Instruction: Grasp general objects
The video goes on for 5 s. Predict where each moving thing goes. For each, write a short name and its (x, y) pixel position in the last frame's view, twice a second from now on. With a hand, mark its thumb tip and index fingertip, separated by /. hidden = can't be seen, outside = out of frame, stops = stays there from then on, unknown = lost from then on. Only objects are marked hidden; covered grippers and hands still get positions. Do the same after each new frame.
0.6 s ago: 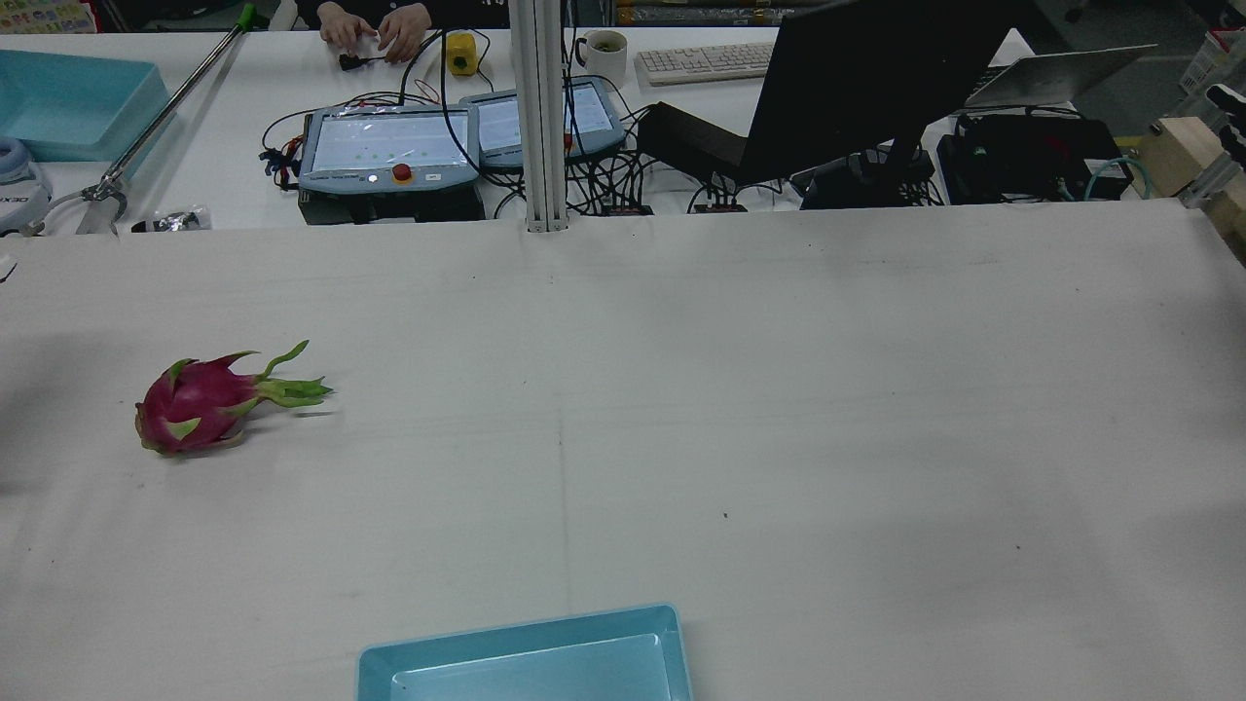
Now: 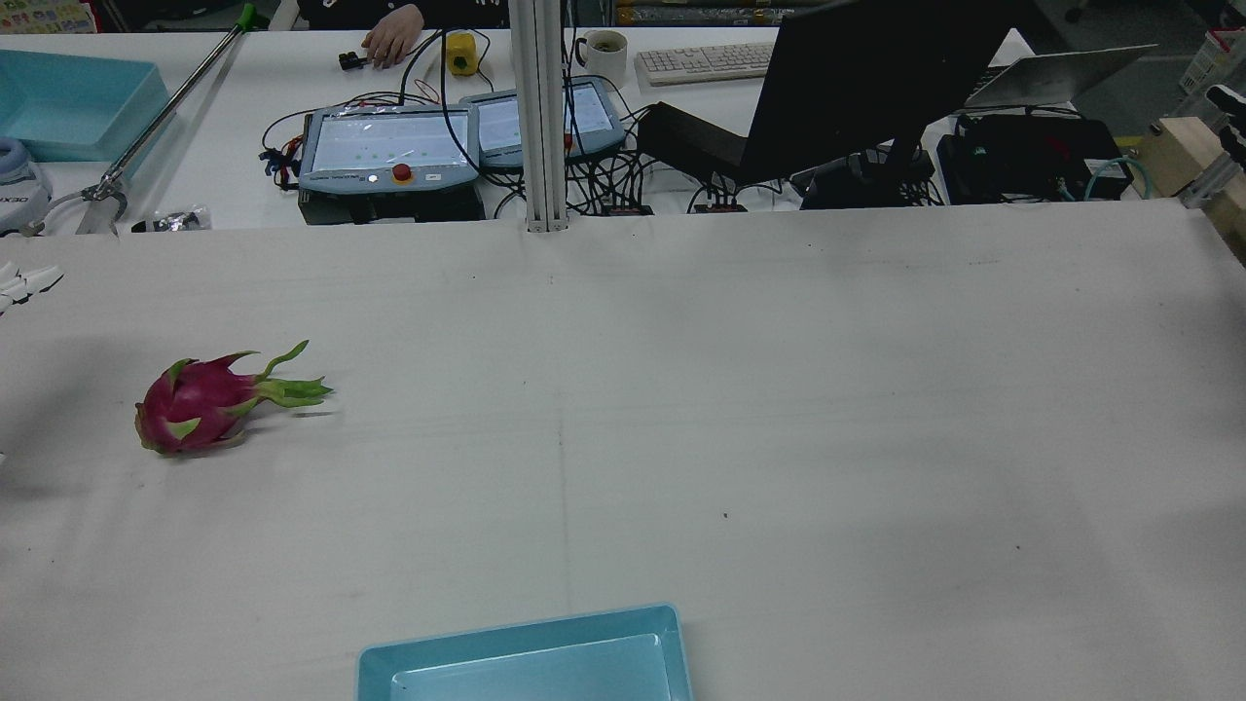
five-fingered robot hand: (2, 456)/(62, 275) (67, 453)/(126, 279) (133, 450)/(191, 284) (186, 448)/(243, 290) (181, 450)/(240, 298) (179, 454)/(240, 309) (185, 457)/(248, 317) (196, 455)/(252, 326) (209, 454)/(253, 345) (218, 461)/(250, 372) (232, 469)/(241, 389)

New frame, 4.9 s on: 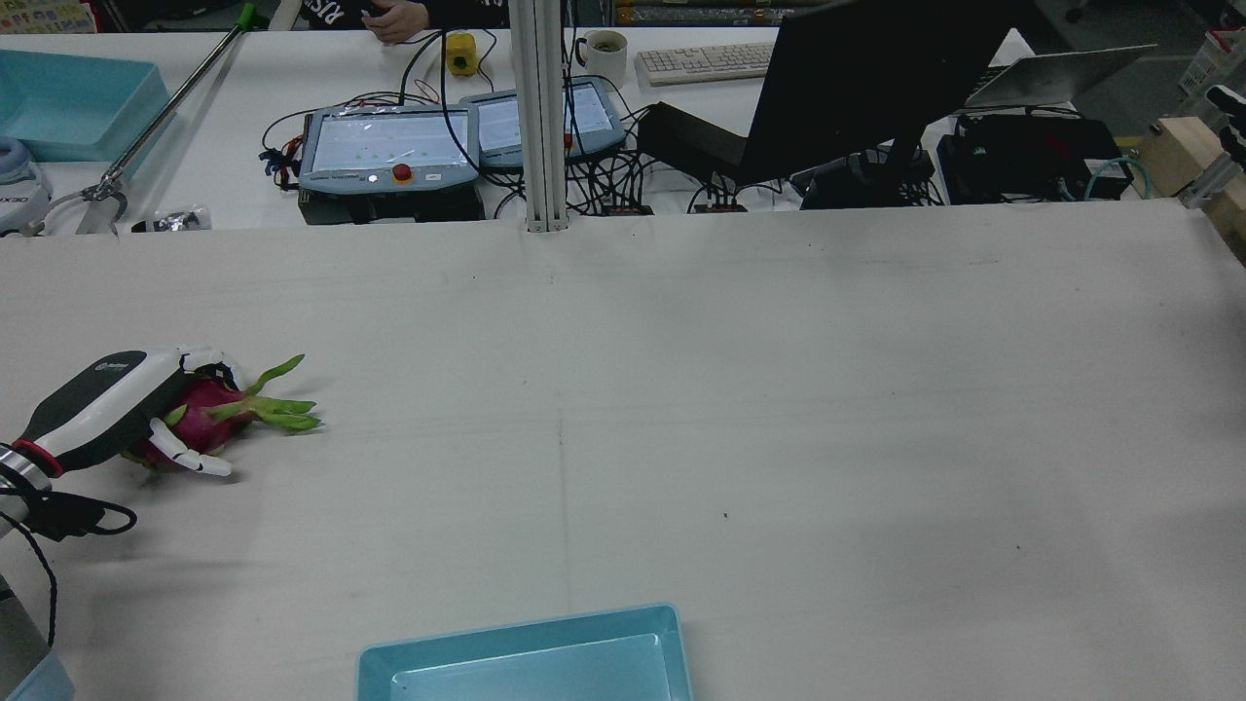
pink dragon fruit: (204, 415) (218, 411) (231, 407) (245, 403) (289, 394) (315, 371) (366, 402) (436, 505) (453, 578) (469, 651) (480, 690)
five-fingered robot hand: (230, 471)/(239, 389) (248, 456)/(254, 386) (266, 440)/(268, 382) (284, 425)/(282, 378) (320, 409)/(327, 370) (334, 383)/(349, 343) (379, 419)/(393, 372) (440, 522)/(458, 475) (430, 594)/(477, 555) (420, 666)/(495, 635) (419, 699)/(505, 674)

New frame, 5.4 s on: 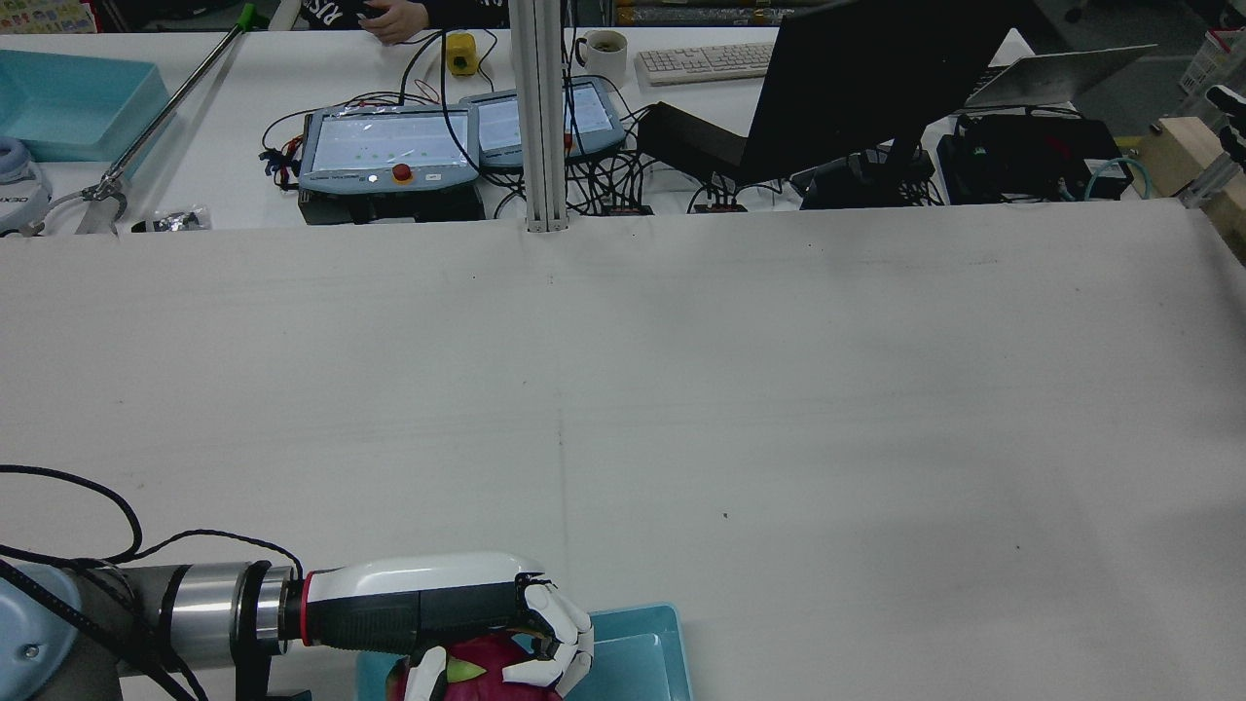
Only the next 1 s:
pink dragon fruit: (485, 699) (498, 691) (541, 699)
five-fingered robot hand: (426, 699)/(506, 674) (426, 699)/(647, 641) (428, 699)/(625, 522)

